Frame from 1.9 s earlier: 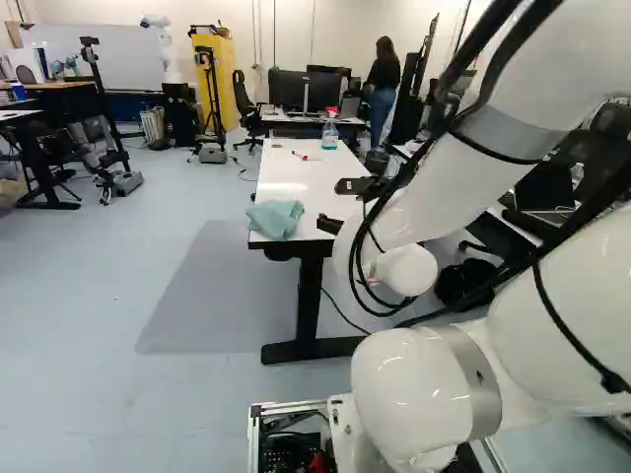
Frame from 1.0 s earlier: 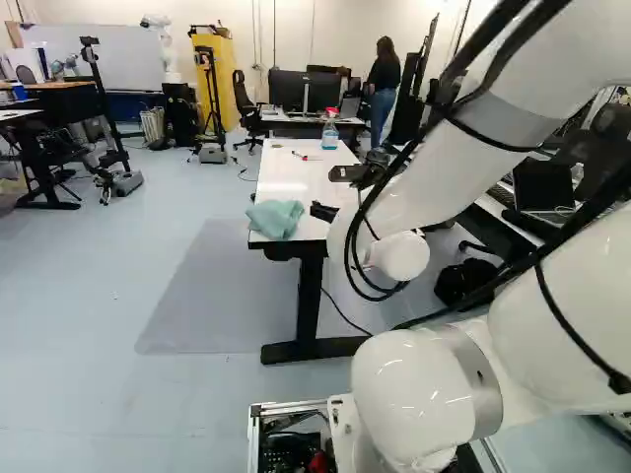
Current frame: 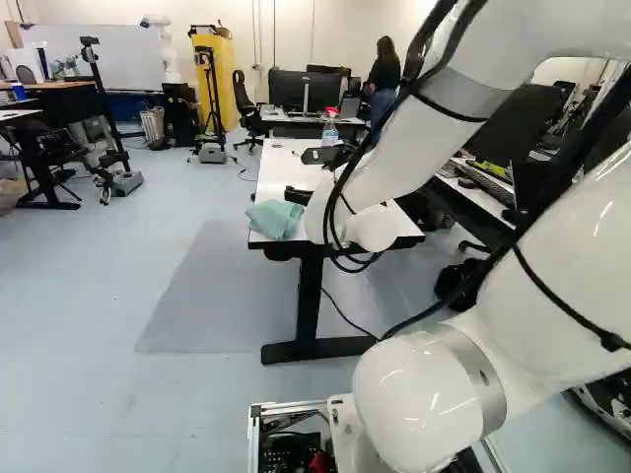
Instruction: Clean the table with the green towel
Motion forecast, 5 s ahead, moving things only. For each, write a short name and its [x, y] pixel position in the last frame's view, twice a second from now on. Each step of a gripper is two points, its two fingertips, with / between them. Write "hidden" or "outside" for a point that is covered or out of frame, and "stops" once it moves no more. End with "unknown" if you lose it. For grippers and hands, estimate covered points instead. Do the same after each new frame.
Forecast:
green towel: [275, 218] [275, 218] [275, 218] [275, 218] [275, 218] [275, 218] [275, 218] [276, 216] [277, 209] [281, 195] [293, 183]
robot's right gripper: [291, 189]/[332, 186] [274, 189]/[314, 184] [261, 194]/[300, 188] [256, 203]/[295, 196] [258, 213]/[296, 207] [256, 221]/[295, 215] [259, 221]/[290, 217] [271, 220]/[277, 219] [271, 211]/[277, 210] [273, 195]/[279, 195] [286, 180]/[291, 179]

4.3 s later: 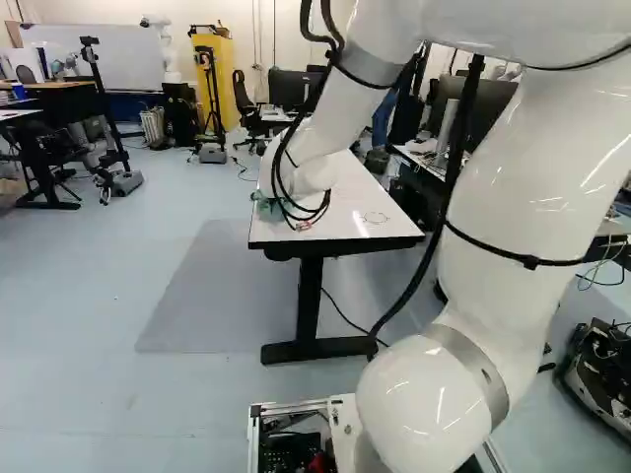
green towel: [276, 200] [288, 188] [301, 176] [310, 169] [318, 165] [326, 164] [331, 169] [336, 179] [338, 185] stops
robot's right gripper: [271, 202]/[277, 201] [281, 186]/[286, 186] [293, 174]/[299, 174] [305, 167]/[310, 168] [308, 162]/[313, 162] [320, 160]/[324, 161] [323, 166]/[328, 166] [328, 173]/[332, 174] [330, 180]/[335, 181] [330, 181]/[334, 182] [330, 185]/[334, 186]

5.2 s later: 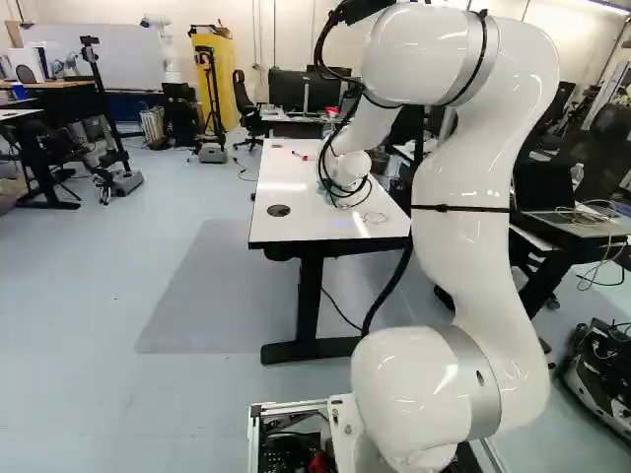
green towel: [337, 189] [337, 189] [337, 189] [336, 187] [345, 187] [355, 188] [359, 192] [356, 193] [347, 191] [340, 188] [347, 186]
robot's right gripper: [330, 187]/[334, 187] [329, 190]/[334, 190] [329, 191]/[334, 191] [329, 188]/[334, 189] [338, 186]/[342, 186] [350, 187]/[354, 188] [355, 192]/[359, 192] [349, 195]/[354, 196] [337, 193]/[341, 194] [333, 188]/[337, 188] [341, 185]/[345, 186]

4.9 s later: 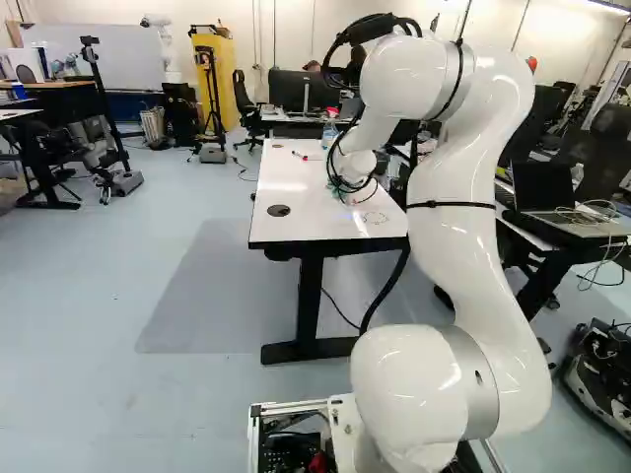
green towel: [345, 186] [354, 187] [360, 190] [357, 194] [348, 195] [343, 194] [339, 195] [333, 196] [328, 197] [325, 191] [321, 176]
robot's right gripper: [339, 186]/[343, 186] [350, 186]/[354, 186] [355, 190]/[359, 191] [351, 194]/[356, 195] [340, 194]/[344, 195] [336, 191]/[340, 191] [335, 195]/[340, 196] [325, 198]/[330, 198] [323, 196]/[328, 196] [319, 192]/[324, 192] [315, 177]/[320, 177]

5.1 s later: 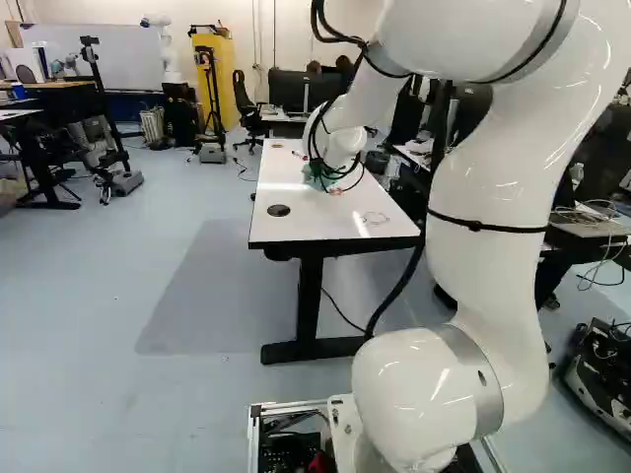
green towel: [321, 173] [323, 167] [325, 168] [326, 175] [326, 181] [325, 183] [325, 183] [326, 183] [329, 180] [338, 180] [348, 182]
robot's right gripper: [316, 175]/[321, 176] [318, 167]/[322, 167] [319, 167]/[323, 167] [320, 175]/[324, 175] [319, 181]/[323, 182] [319, 184]/[323, 184] [319, 186]/[323, 186] [319, 185]/[323, 185] [322, 181]/[326, 182] [333, 181]/[337, 182] [344, 184]/[348, 184]

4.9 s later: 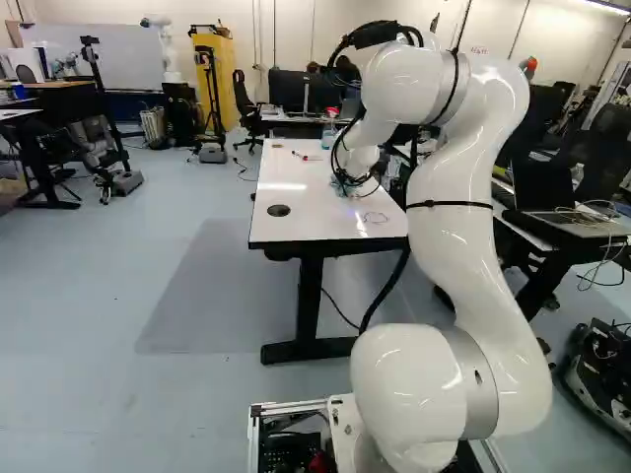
green towel: [347, 181] [350, 185] [340, 185] [333, 183] [337, 181] [346, 182] [349, 185] [340, 187] [333, 187] stops
robot's right gripper: [342, 183]/[346, 184] [344, 187]/[348, 188] [334, 188]/[338, 188] [324, 185]/[328, 185] [331, 183]/[336, 183] [343, 183]/[347, 184] [344, 187]/[348, 188] [333, 188]/[338, 188] [323, 188]/[328, 188] [326, 189]/[330, 189] [324, 196]/[329, 197]

